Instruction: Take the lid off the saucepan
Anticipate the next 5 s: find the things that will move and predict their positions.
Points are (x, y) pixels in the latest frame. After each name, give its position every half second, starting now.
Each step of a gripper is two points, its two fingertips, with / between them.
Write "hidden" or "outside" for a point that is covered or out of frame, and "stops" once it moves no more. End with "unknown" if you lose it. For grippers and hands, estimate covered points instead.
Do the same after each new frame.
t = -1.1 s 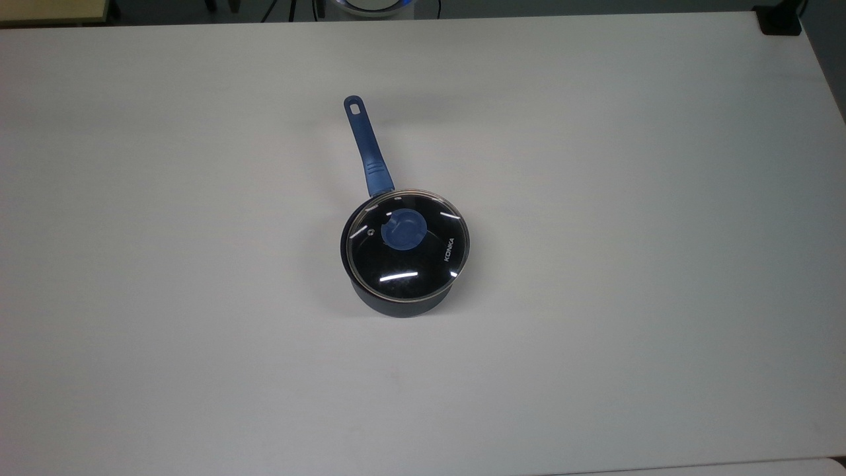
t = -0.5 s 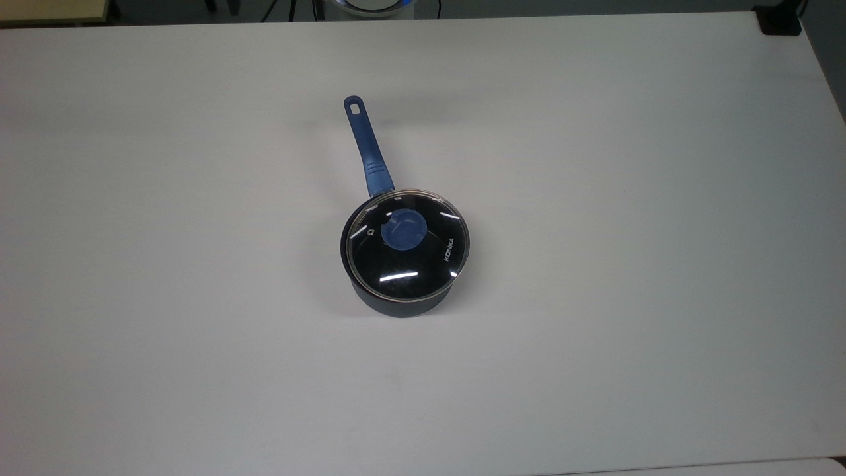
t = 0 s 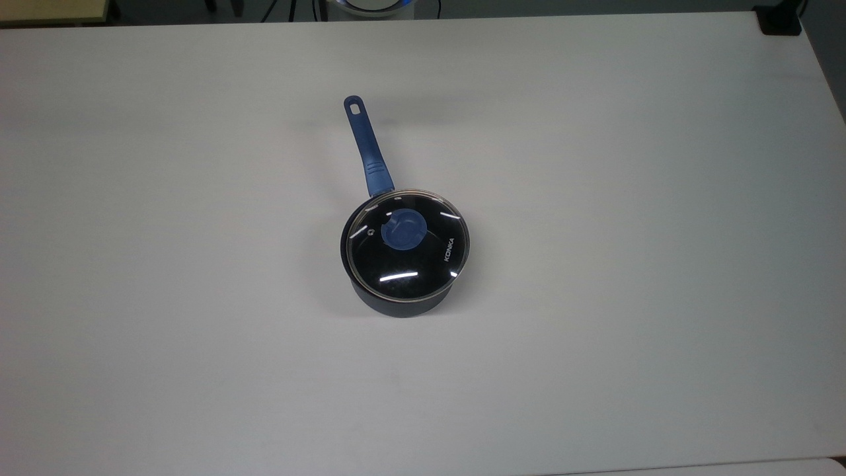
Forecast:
glass lid with blue knob: (407, 243) (407, 243) (407, 243) (407, 243) (407, 243) (409, 247) (388, 228) (324, 167) (269, 117) (273, 125) (279, 129)
robot gripper: outside (299, 46)/(378, 62) (358, 138)/(423, 169) (374, 203)/(434, 235) (378, 225)/(434, 257) (388, 226)/(433, 252) (365, 205)/(409, 228) (299, 151)/(344, 165) (245, 112)/(288, 114) (251, 122)/(290, 122) (252, 123)/(298, 121)

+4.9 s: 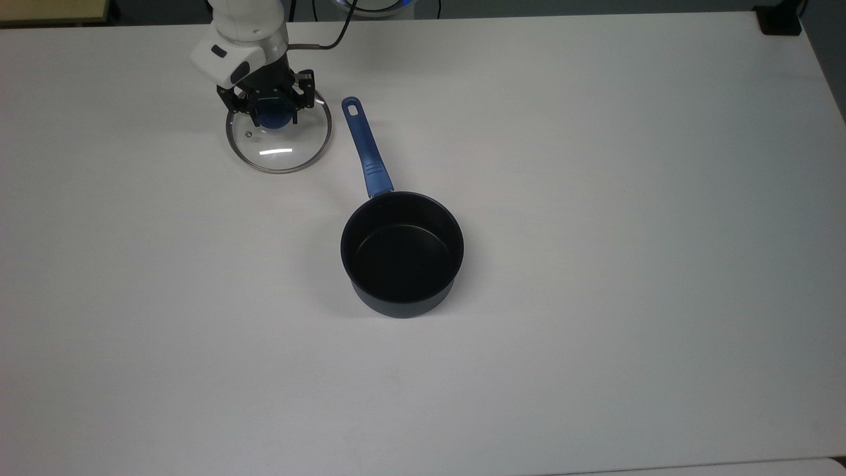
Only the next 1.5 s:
robot gripper: (256, 124)/(295, 123) (239, 97)/(303, 95) (226, 40)/(301, 41) outside

